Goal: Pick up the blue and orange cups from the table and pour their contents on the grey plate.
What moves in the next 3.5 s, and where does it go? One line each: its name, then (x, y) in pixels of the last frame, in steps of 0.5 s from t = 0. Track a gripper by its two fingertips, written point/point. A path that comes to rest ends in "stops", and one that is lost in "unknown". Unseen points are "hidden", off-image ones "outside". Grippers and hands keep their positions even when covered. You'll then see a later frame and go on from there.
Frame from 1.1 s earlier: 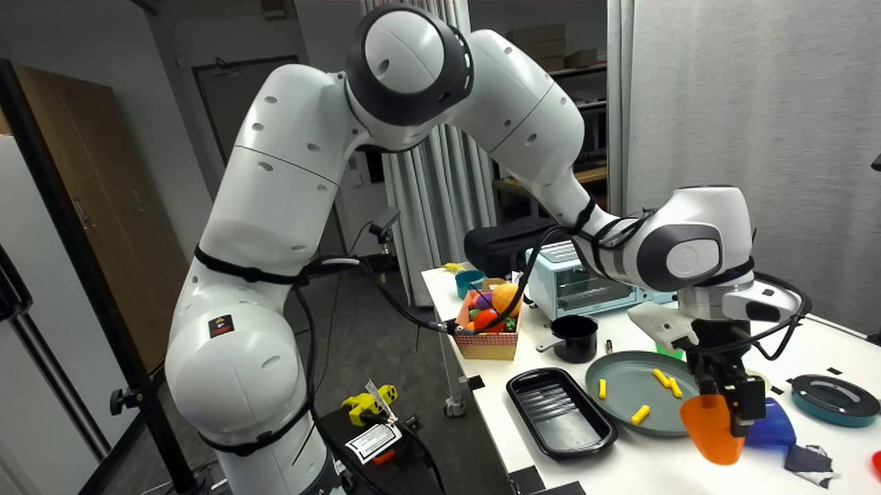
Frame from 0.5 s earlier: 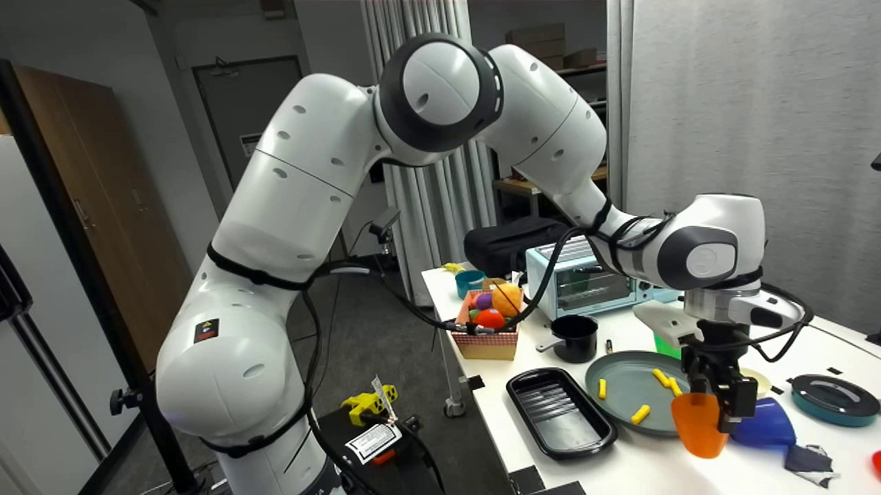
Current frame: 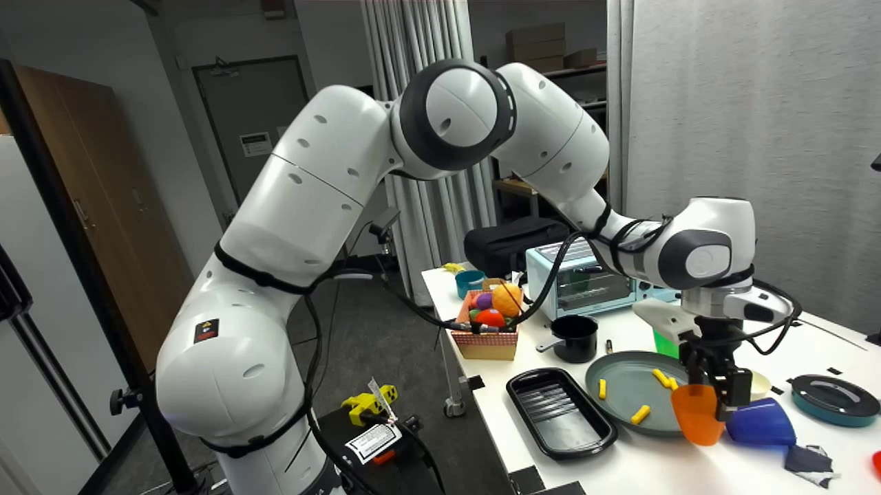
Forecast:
orange cup: (699, 414) (707, 419) (716, 419) (722, 421) (724, 429) (727, 438) stops
blue cup: (760, 424) (760, 424) (761, 420) (761, 416) (755, 414) (749, 412) (746, 410) (745, 407)
gripper: (723, 420)/(697, 396) (733, 427)/(707, 403) (740, 423)/(713, 399) (754, 429)/(725, 403) (753, 443)/(724, 416) (756, 446)/(720, 413) (761, 402)/(721, 372) (716, 341)/(673, 318)

